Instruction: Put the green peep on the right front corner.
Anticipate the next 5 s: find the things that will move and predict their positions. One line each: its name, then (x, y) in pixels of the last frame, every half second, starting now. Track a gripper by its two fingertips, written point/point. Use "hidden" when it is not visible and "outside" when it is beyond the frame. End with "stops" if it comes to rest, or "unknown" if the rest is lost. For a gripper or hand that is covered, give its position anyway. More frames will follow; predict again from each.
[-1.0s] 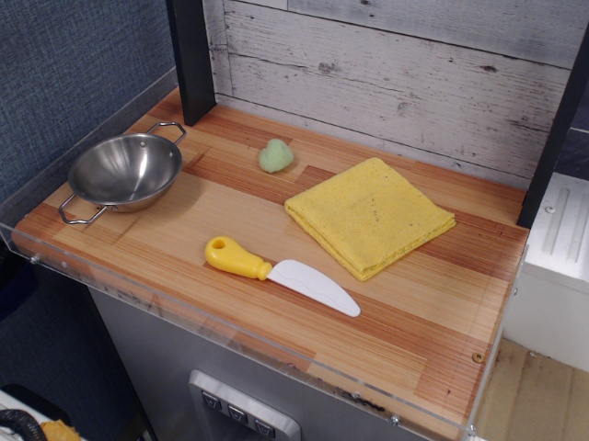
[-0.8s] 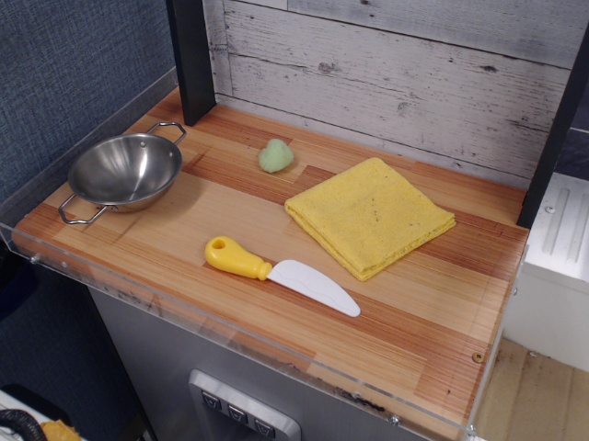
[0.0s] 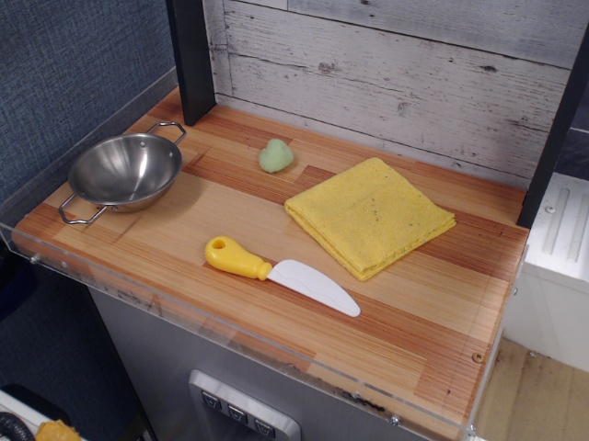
green plush peep: (275, 156) (275, 156) (275, 156) (274, 156) (268, 156) (265, 159) (270, 141) (294, 111) (326, 149) (348, 241) (373, 316)
black robot gripper: outside (201, 52)/(269, 59) (230, 104)/(291, 114) (250, 143)/(301, 153) (252, 154)/(290, 166) (256, 158)/(279, 165) (261, 140)/(284, 145) (287, 109)/(310, 116) (321, 142)/(347, 152) (347, 234)/(371, 251) (374, 310)/(397, 328)

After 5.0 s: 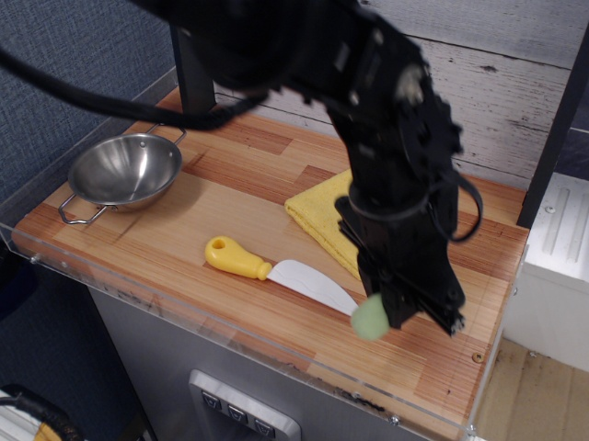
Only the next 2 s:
green plush peep: (373, 316) (393, 347) (395, 350) (407, 346) (407, 346)
black robot gripper: (374, 310)/(397, 328) (394, 341)/(416, 360) (392, 343)/(417, 365) (389, 305)/(441, 351) (383, 266)/(449, 313)

